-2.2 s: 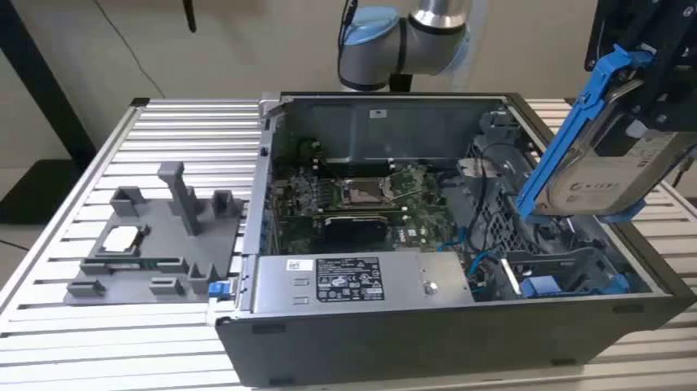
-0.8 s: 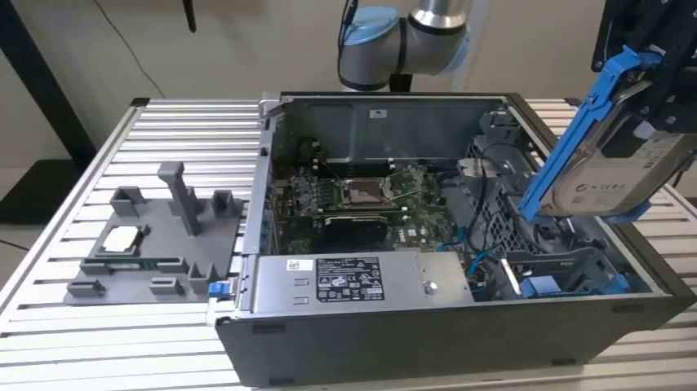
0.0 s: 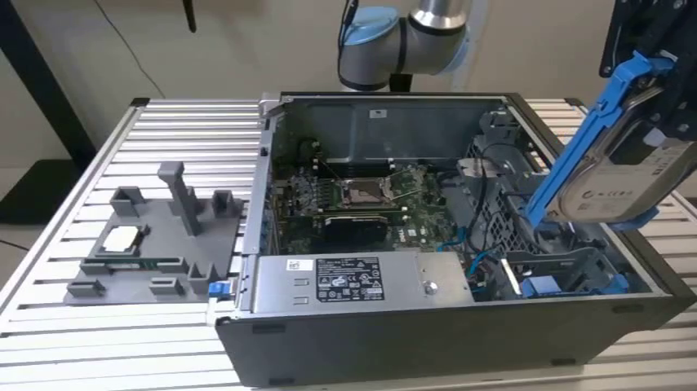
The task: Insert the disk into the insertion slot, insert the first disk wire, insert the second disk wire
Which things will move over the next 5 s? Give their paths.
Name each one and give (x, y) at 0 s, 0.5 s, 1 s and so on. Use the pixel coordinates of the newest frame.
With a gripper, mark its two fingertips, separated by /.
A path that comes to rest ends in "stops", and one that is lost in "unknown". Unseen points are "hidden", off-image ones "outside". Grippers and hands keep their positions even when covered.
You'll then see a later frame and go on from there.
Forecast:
hard disk in blue caddy: (629, 154) (636, 160) (642, 167) (647, 172) (650, 176) (652, 179) (655, 183) (658, 187) (658, 189) (657, 191) (654, 194)
gripper: (603, 144)/(621, 161) (607, 147)/(626, 166) (616, 156)/(635, 175) (622, 163)/(642, 183) (626, 169)/(648, 190) (630, 173)/(652, 195) (632, 175)/(654, 197) (632, 175)/(654, 197) (632, 175)/(654, 197) (629, 178)/(652, 200) (627, 181)/(648, 204)

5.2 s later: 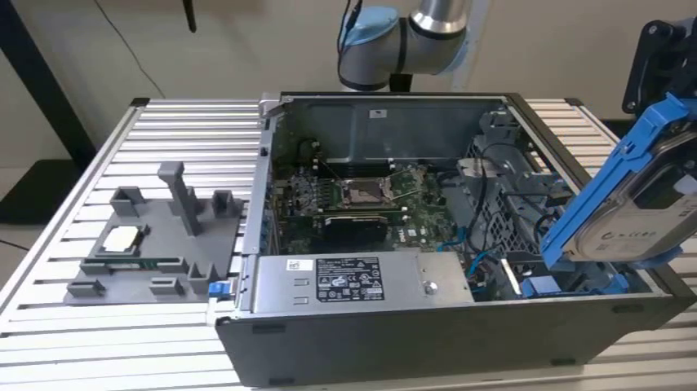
hard disk in blue caddy: (653, 195) (645, 198) (638, 201) (629, 203) (619, 205) (610, 208) (601, 210) (595, 212) (592, 213) (591, 215) (587, 218)
gripper: (626, 182)/(647, 205) (622, 187)/(643, 209) (614, 190)/(634, 212) (605, 191)/(623, 212) (594, 190)/(610, 211) (587, 194)/(603, 214) (584, 199)/(600, 219) (579, 201)/(595, 221) (579, 201)/(594, 221) (577, 202)/(592, 222) (574, 207)/(588, 227)

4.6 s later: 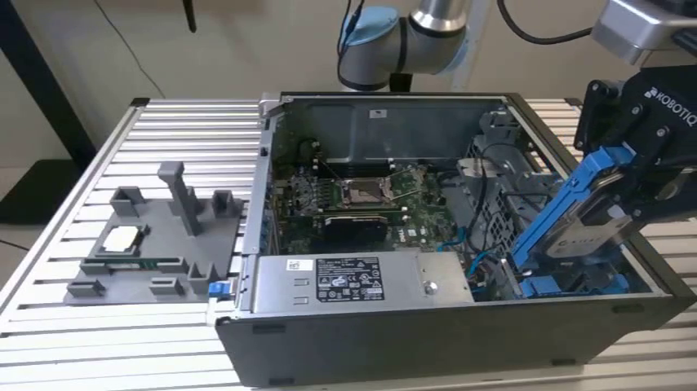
hard disk in blue caddy: (590, 215) (586, 219) (583, 223) (579, 226) (579, 226) (581, 225) (582, 225) (579, 227) (576, 228) (581, 221) (585, 217)
gripper: (577, 203)/(592, 223) (574, 208)/(588, 227) (573, 211)/(587, 231) (570, 217)/(583, 237) (570, 217)/(583, 236) (571, 214)/(585, 233) (571, 214)/(585, 234) (569, 218)/(582, 238) (567, 221)/(580, 240) (573, 211)/(587, 230) (576, 206)/(590, 225)

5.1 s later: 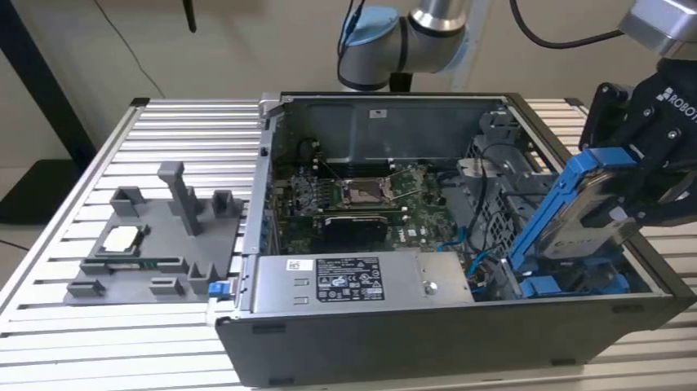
hard disk in blue caddy: (586, 216) (586, 216) (586, 217) (586, 219) (585, 221) (585, 223) (583, 226) (579, 230) (573, 244) (571, 242) (567, 239)
gripper: (576, 205)/(590, 225) (576, 205)/(591, 225) (578, 205)/(593, 225) (578, 208)/(593, 227) (579, 210)/(593, 230) (578, 213)/(592, 232) (575, 217)/(588, 237) (572, 222)/(585, 242) (568, 217)/(585, 243) (568, 208)/(584, 234) (564, 200)/(577, 224)

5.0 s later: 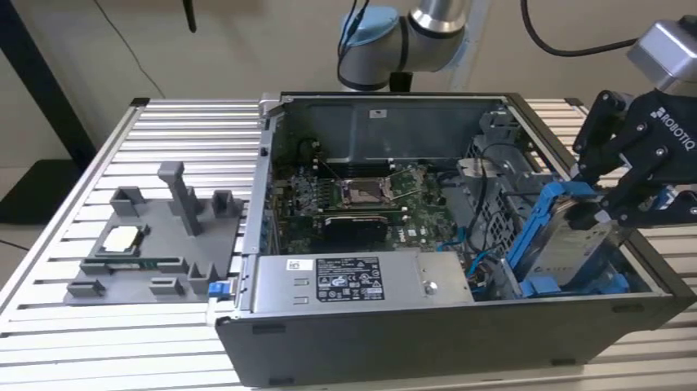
hard disk in blue caddy: (567, 239) (563, 250) (559, 262) (555, 273) stops
gripper: (564, 200)/(577, 224) (565, 199)/(579, 222) (568, 197)/(582, 223) (570, 189)/(589, 220) (569, 187)/(586, 218) (563, 186)/(581, 217) (566, 182)/(584, 213) (564, 180)/(581, 211) (558, 175)/(574, 204) (554, 175)/(571, 204) (551, 182)/(566, 209)

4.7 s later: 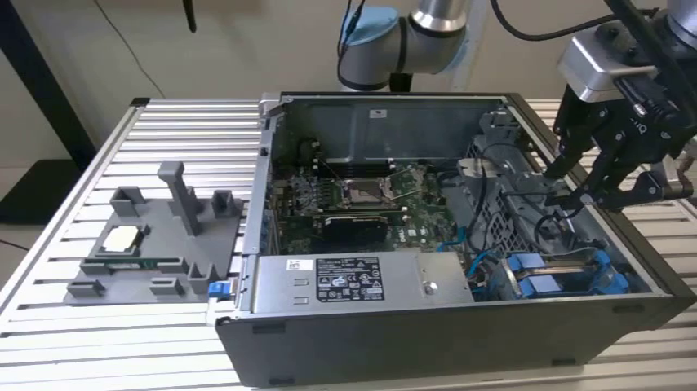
black disk wire with connector: (524, 195) (524, 195) (524, 195) (525, 196) (528, 197) (532, 199) (534, 200) (536, 201) (538, 202) stops
gripper: (553, 178)/(569, 206) (552, 188)/(562, 207) (554, 194)/(558, 201) (559, 198)/(563, 205) (560, 199)/(564, 206) (564, 202)/(568, 210) (567, 206)/(571, 213) (570, 208)/(574, 216) (572, 211)/(576, 219) (574, 214)/(579, 222) (577, 217)/(581, 225)

